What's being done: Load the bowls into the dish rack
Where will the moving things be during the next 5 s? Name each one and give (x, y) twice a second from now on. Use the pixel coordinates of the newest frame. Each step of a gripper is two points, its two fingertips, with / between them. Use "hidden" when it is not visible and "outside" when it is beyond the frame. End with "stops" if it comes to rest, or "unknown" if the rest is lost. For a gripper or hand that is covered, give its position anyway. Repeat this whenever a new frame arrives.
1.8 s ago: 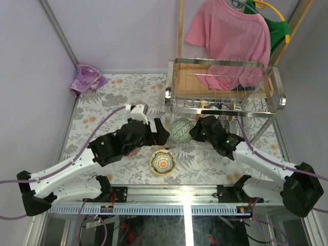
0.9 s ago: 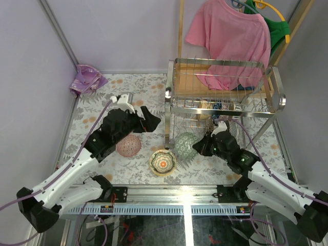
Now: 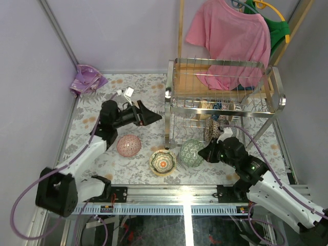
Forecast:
green patterned bowl: (192, 153) (193, 149) (195, 155) (194, 172) (193, 175) (189, 176) (187, 176) (184, 174) (167, 163) (144, 131) (131, 112)
robot's left gripper: (155, 116)/(162, 117) (146, 128)/(156, 130) (167, 177)/(181, 188) (184, 189)/(194, 205) (191, 189)/(196, 203) (194, 188)/(196, 193) (195, 191)/(195, 191) (189, 189)/(189, 189) (180, 178)/(180, 178) (158, 135)/(159, 135) (140, 115)/(140, 115)
robot's right gripper: (199, 153)/(199, 153) (201, 149)/(202, 149) (205, 154)/(205, 154) (204, 169)/(204, 169) (203, 171)/(203, 171) (199, 173)/(199, 173) (197, 173)/(198, 172) (189, 177)/(204, 167) (202, 174)/(218, 164) (209, 170)/(225, 162) (210, 170)/(226, 162)

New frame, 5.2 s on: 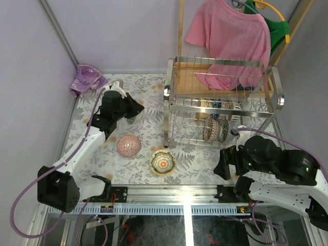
green patterned bowl: (131, 112) (160, 104) (176, 104) (184, 105) (186, 106) (188, 107) (189, 108) stops
robot's left gripper: (144, 107)/(145, 107) (165, 100)/(165, 100) (177, 95)/(177, 95) (187, 98)/(187, 98) (188, 98)/(188, 98) (189, 99)/(189, 99) (190, 99)/(190, 99) (188, 103)/(190, 101) (185, 99)/(188, 97) (168, 109)/(173, 107) (143, 129)/(149, 127)

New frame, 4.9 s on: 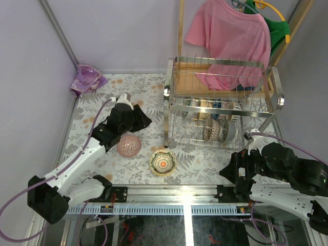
pink and white patterned bowl: (129, 146) (128, 146) (128, 147) (128, 146) (133, 128) (145, 111) (163, 101) (182, 106) (190, 121) (196, 130) (196, 129)
robot's left gripper: (146, 123)/(152, 121) (136, 144)/(143, 142) (136, 152)/(141, 152) (139, 146)/(139, 146) (142, 126)/(142, 126) (156, 103)/(156, 103) (172, 98)/(172, 98) (182, 102)/(182, 102) (189, 115)/(189, 115) (195, 124)/(195, 124) (198, 124)/(198, 124)

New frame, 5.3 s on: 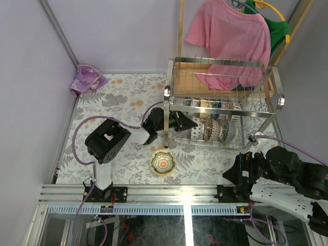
robot's left gripper: (197, 124)/(197, 124) (199, 125)/(199, 124) (193, 124)/(197, 123) (186, 122)/(191, 122) (174, 122)/(180, 121) (157, 123)/(164, 122) (152, 145)/(160, 144) (151, 161)/(168, 162) (153, 166)/(170, 168) (155, 169)/(170, 173) (165, 167)/(171, 169)
robot's right gripper: (222, 174)/(236, 167) (222, 174)/(236, 167) (222, 174)/(236, 167) (222, 174)/(236, 167) (220, 173)/(234, 166) (218, 173)/(232, 165) (217, 172)/(230, 164) (214, 177)/(226, 170) (211, 179)/(223, 174) (210, 177)/(222, 173) (209, 175)/(220, 171)

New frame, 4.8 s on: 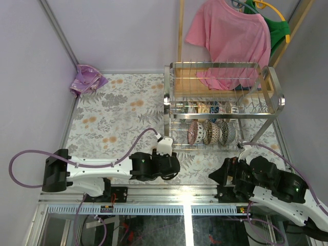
robot's left gripper: (164, 168)/(172, 170) (166, 164)/(171, 165) (169, 164)/(174, 165) (169, 165)/(173, 165) (162, 165)/(168, 165) (161, 164)/(167, 164) (161, 164)/(166, 164) (161, 165)/(164, 166) (158, 162)/(166, 163) (151, 160)/(160, 161) (155, 160)/(162, 160)

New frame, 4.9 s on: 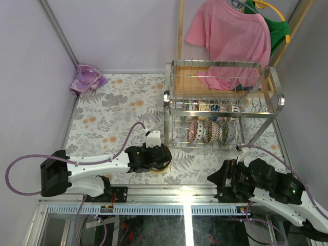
robot's left gripper: (154, 160)/(161, 160) (158, 162)/(165, 163) (159, 161)/(167, 161) (153, 160)/(158, 161) (150, 160)/(155, 161) (149, 160)/(154, 161) (153, 162)/(157, 162) (159, 162)/(163, 162) (153, 158)/(156, 158) (150, 158)/(153, 158) (151, 160)/(153, 160)
robot's right gripper: (207, 178)/(218, 174) (207, 178)/(218, 174) (206, 178)/(217, 174) (195, 175)/(207, 171) (191, 175)/(203, 171) (191, 175)/(202, 171) (190, 175)/(202, 171) (187, 173)/(198, 169) (185, 173)/(195, 169) (179, 167)/(188, 163) (175, 161)/(183, 159)

